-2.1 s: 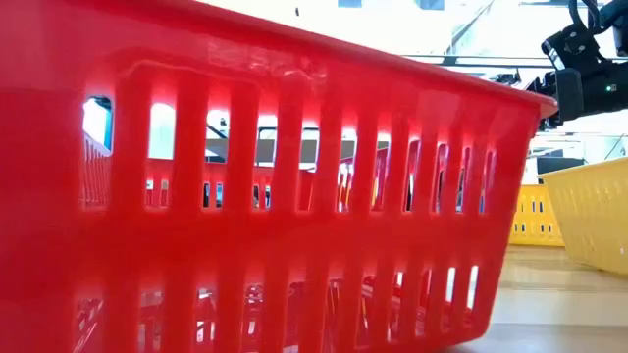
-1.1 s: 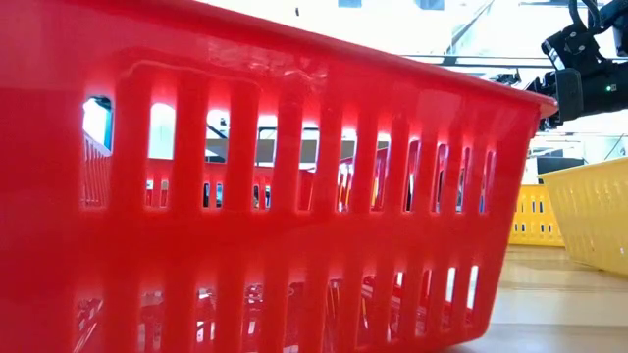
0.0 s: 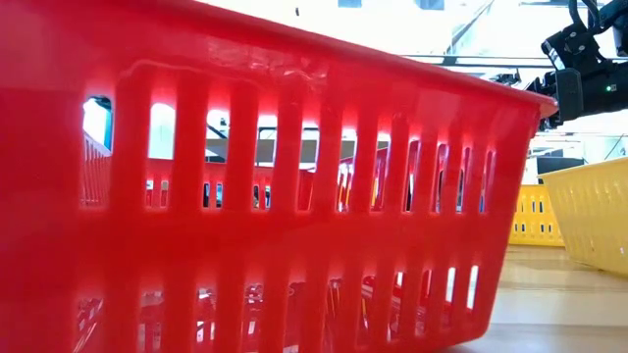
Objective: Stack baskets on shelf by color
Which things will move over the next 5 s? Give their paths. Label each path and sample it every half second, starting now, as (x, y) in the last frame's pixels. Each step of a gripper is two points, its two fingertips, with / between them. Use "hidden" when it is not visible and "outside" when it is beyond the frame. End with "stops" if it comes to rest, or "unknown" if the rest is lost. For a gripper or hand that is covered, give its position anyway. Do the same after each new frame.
robot's left gripper: (157, 59)/(151, 52) (158, 61)/(152, 54) (158, 62)/(152, 52) (158, 59)/(153, 44) (161, 40)/(158, 23) stops
robot's right gripper: (477, 113)/(476, 113) (477, 113)/(476, 113) (477, 112)/(476, 114) (476, 95)/(476, 105) (485, 34)/(481, 48) (491, 41)/(490, 54) (506, 74)/(505, 87) (522, 118)/(527, 131) (548, 130)/(553, 144) (570, 162)/(567, 172) (583, 210)/(578, 214)

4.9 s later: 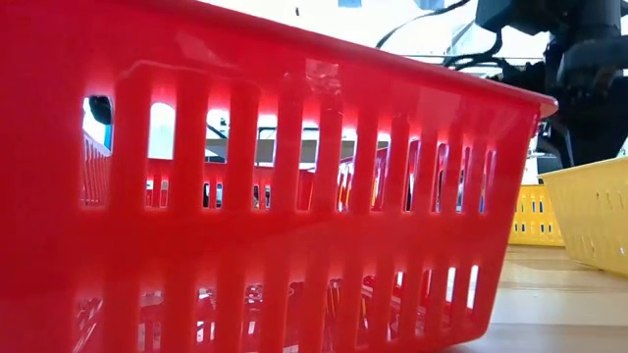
yellow slotted basket: (543, 216) (545, 204) (481, 137) (395, 74) (382, 87) (392, 115) (397, 124) stops
robot's left gripper: (162, 42)/(160, 24) (162, 42)/(160, 24) (162, 44)/(160, 26) (162, 50)/(160, 32) (162, 50)/(160, 33) (162, 50)/(160, 33) (162, 50)/(160, 33) (162, 50)/(160, 32) (160, 3)/outside outside (92, 43)/(79, 13)
robot's right gripper: (585, 200)/(578, 205) (584, 203)/(584, 204) (498, 91)/(498, 91) (407, 40)/(407, 40) (403, 68)/(403, 68) (403, 117)/(403, 117) (406, 125)/(406, 125) (402, 123)/(401, 121) (400, 90)/(400, 90) (388, 60)/(391, 63) (392, 58)/(394, 61)

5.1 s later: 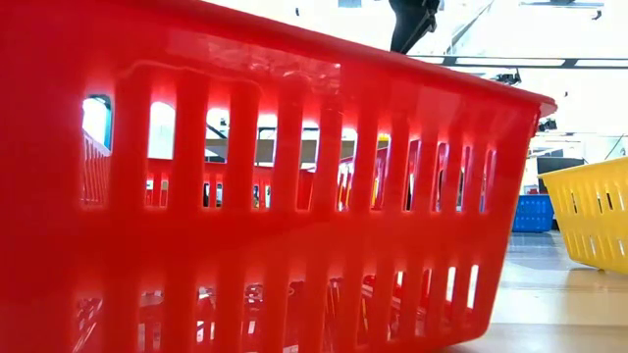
blue slotted basket: hidden hidden hidden (128, 147) (163, 111) hidden hidden (234, 109) (234, 114) stops
robot's left gripper: (73, 51)/(56, 21) (13, 111)/outside outside (8, 122)/(8, 122) (132, 29)/(132, 29) (214, 21)/(214, 21) (229, 71)/(229, 71) (231, 96)/(231, 96) (229, 97)/(228, 97) (233, 96)/(229, 95) (242, 64)/(238, 60)
robot's right gripper: (392, 58)/(394, 61) (392, 58)/(394, 61) (393, 58)/(395, 61) (393, 58)/(395, 61) (393, 58)/(395, 61) (387, 56)/(390, 59) (384, 54)/(390, 59) (383, 47)/(390, 54) (382, 41)/(389, 48) (388, 12)/(394, 23) (455, 11)/(457, 24)

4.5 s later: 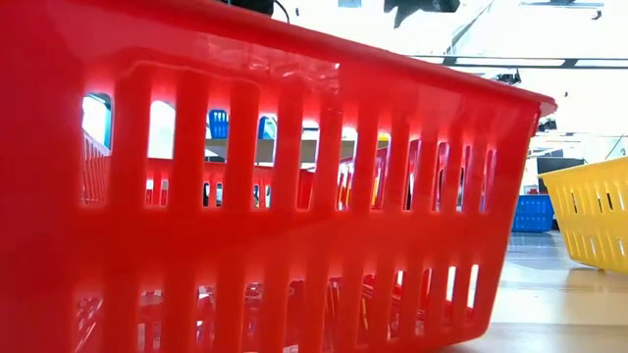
red slotted basket: hidden hidden hidden hidden hidden hidden hidden hidden hidden (543, 54) (499, 42)
robot's left gripper: (233, 96)/(229, 95) (242, 64)/(238, 60) (236, 50)/(233, 44) (223, 45)/(221, 37) (211, 27)/(206, 16) (206, 17)/(201, 5) (205, 15)/(200, 3) (205, 15)/(200, 3) (211, 19)/(207, 9) (202, 22)/(194, 13) (189, 24)/(183, 17)
robot's right gripper: (388, 12)/(394, 23) (455, 11)/(457, 24) outside/(618, 18) outside outside outside outside outside outside outside outside

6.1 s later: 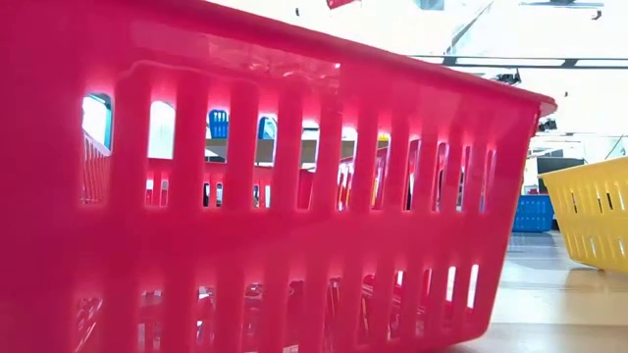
red slotted basket: (341, 0) (310, 51) hidden (319, 106) (321, 114) (323, 117) stops
robot's left gripper: (188, 35)/(187, 30) (188, 35)/(188, 30) (188, 35)/(188, 30) (188, 35)/(188, 30) (188, 35)/(188, 30) (188, 35)/(188, 30) (188, 35)/(188, 30) (188, 35)/(188, 29) (198, 17)/(195, 8) (227, 17)/(223, 3) (242, 56)/(250, 40)
robot's right gripper: outside (316, 39)/(316, 39) (316, 83)/(316, 83) (323, 103)/(323, 103) (326, 106)/(326, 106) (324, 106)/(324, 106) (318, 102)/(319, 103) (315, 68)/(317, 70) (337, 46)/(339, 49) (356, 22)/(360, 25) (364, 14)/(368, 19)

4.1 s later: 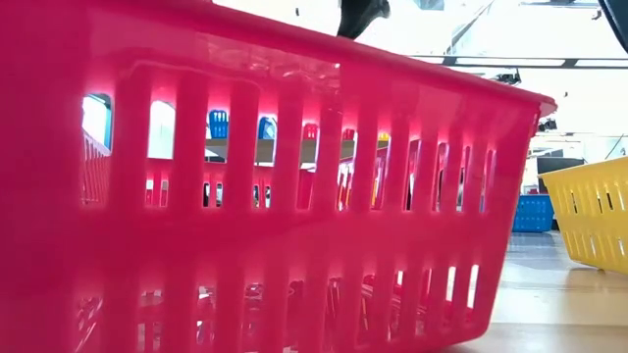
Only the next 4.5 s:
yellow slotted basket: hidden hidden hidden hidden hidden (286, 208) (296, 172) (314, 132) (328, 87) (343, 50)
robot's left gripper: (207, 12)/(203, 1) (234, 22)/(233, 6) (250, 61)/(259, 45) (263, 109)/(277, 98) (274, 162)/(290, 152) (278, 190)/(291, 183) (307, 160)/(307, 160) (317, 107)/(317, 107) (315, 69)/(315, 69) (329, 36)/(329, 36)
robot's right gripper: (340, 43)/(342, 46) (357, 18)/(361, 22) (368, 16)/(372, 21) (370, 16)/(373, 21) (370, 16)/(373, 21) (370, 16)/(373, 21) outside outside outside outside

